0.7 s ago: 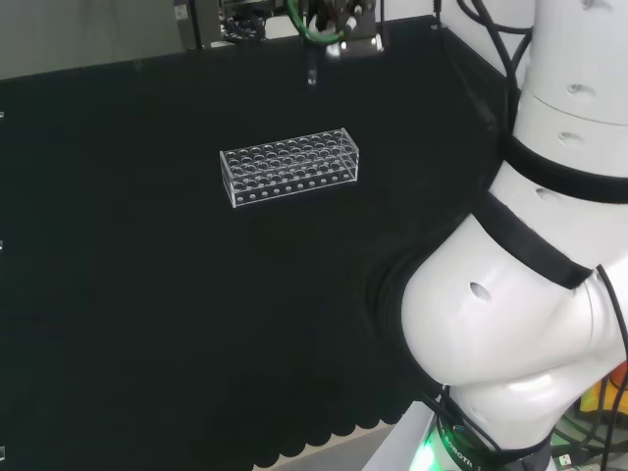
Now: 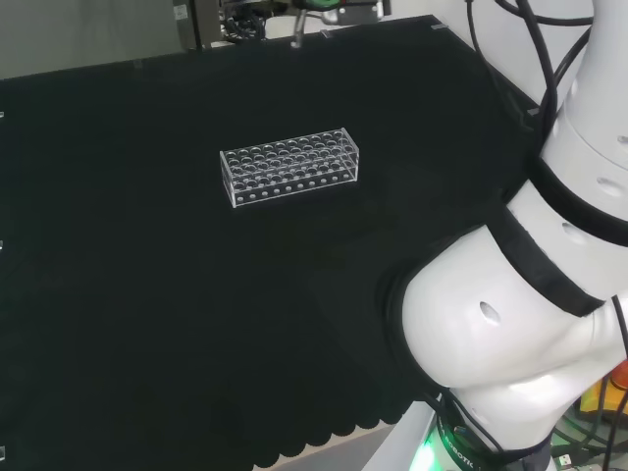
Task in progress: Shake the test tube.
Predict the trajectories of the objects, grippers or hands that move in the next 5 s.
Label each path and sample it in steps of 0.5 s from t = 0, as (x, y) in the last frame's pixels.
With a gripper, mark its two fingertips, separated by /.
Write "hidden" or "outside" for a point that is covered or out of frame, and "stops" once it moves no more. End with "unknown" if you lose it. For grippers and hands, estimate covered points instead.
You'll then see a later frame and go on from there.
clear test tube: (299, 24) (231, 22) (223, 19) (304, 14) (386, 10) (362, 13) (275, 15) (202, 13) (191, 13) (266, 10) (346, 17)
robot gripper: (296, 7)/(308, 9) (230, 3)/(242, 5) (190, 1)/(202, 3) outside outside outside outside outside outside outside (366, 5)/(378, 6)

